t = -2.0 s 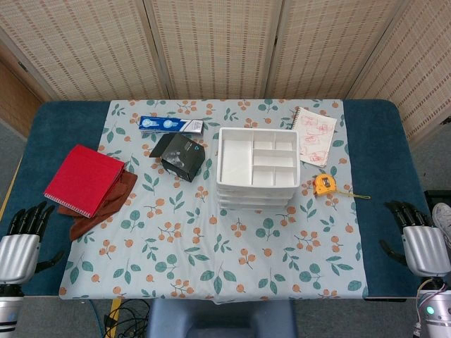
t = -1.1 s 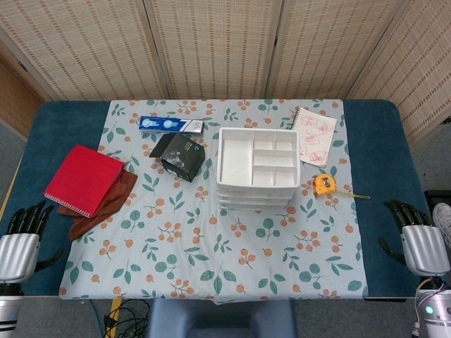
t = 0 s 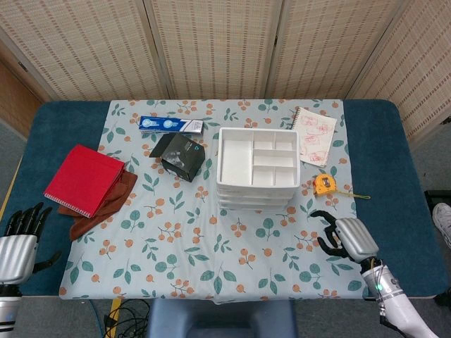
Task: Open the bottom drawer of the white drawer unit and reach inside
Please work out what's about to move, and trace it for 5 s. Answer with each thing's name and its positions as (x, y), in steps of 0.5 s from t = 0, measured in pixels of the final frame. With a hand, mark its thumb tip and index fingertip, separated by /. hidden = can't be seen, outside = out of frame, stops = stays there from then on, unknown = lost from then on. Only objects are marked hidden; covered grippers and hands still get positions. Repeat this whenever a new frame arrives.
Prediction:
clear plastic drawer: (253, 187) (253, 187) (253, 187) (253, 187) (253, 187) (253, 187) (253, 187) (252, 187) (252, 186) (250, 190) (247, 196)
left robot hand: (60, 252)/(51, 208) (61, 252)/(52, 208) (64, 254)/(55, 209) (67, 254)/(57, 211) (69, 254)/(59, 210) (68, 252)/(59, 209) (65, 251)/(57, 208) (64, 250)/(56, 207) (65, 251)/(56, 207) (68, 251)/(59, 208) (73, 250)/(65, 208)
right robot hand: (319, 238)/(310, 215) (292, 232)/(280, 213) (271, 230)/(260, 208) (255, 232)/(247, 213) (256, 227)/(249, 210) (255, 225)/(248, 209) (250, 223)/(244, 207) (247, 222)/(240, 206) (246, 221)/(239, 206) (245, 225)/(237, 212) (246, 234)/(238, 218)

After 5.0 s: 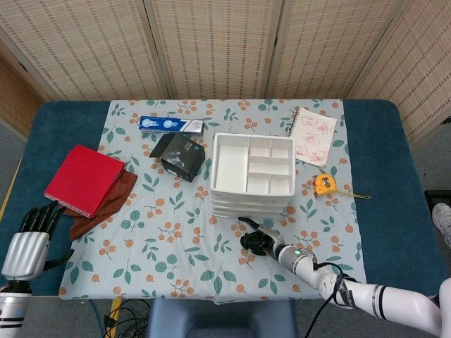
clear plastic drawer: (247, 196) (247, 196) (247, 196) (247, 196) (247, 197) (246, 206) (245, 219) (244, 227) stops
small blue block: hidden hidden hidden hidden hidden (268, 213) (268, 220) (267, 228) (267, 232) (267, 232) hidden
metal rings: hidden hidden hidden hidden hidden (248, 220) (247, 227) (246, 235) (246, 238) (246, 238) hidden
right robot hand: (246, 234)/(238, 218) (245, 254)/(235, 220) (261, 251)/(252, 215) (262, 248)/(251, 213) (261, 251)/(251, 215) (263, 260)/(250, 225) (265, 273)/(248, 239) (265, 284)/(246, 249) (263, 278)/(246, 244) (257, 256)/(243, 226) (243, 240)/(227, 215)

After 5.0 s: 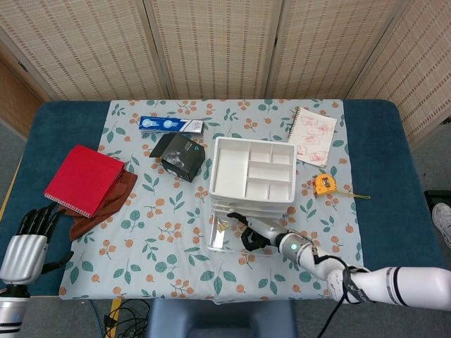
left robot hand: (73, 252)/(64, 210) (73, 252)/(65, 210) (71, 253)/(63, 211) (71, 253)/(64, 211) (72, 252)/(64, 211) (73, 253)/(65, 211) (71, 254)/(62, 213) (69, 256)/(60, 215) (68, 256)/(59, 215) (66, 256)/(57, 216) (64, 257)/(55, 217)
right robot hand: (244, 240)/(227, 215) (239, 237)/(224, 219) (235, 235)/(221, 219) (233, 238)/(220, 224) (239, 241)/(225, 222) (240, 243)/(227, 212) (239, 239)/(228, 213) (235, 236)/(227, 216) (232, 236)/(224, 218) (229, 236)/(223, 221) (228, 235)/(224, 224)

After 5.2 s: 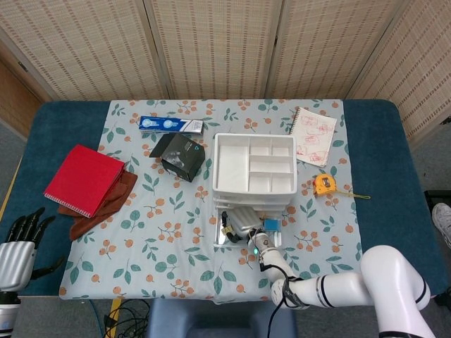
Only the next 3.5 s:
gold binder clip: (228, 230) (228, 229) (227, 225) (227, 222) (228, 228) (235, 245) (237, 249) (239, 248)
right robot hand: (228, 234)/(225, 225) (228, 227)/(225, 226) (227, 224)/(225, 227) (226, 225)/(224, 227) (227, 231)/(225, 233) (234, 248)/(232, 250) (235, 253)/(230, 251) (235, 252)/(224, 244)

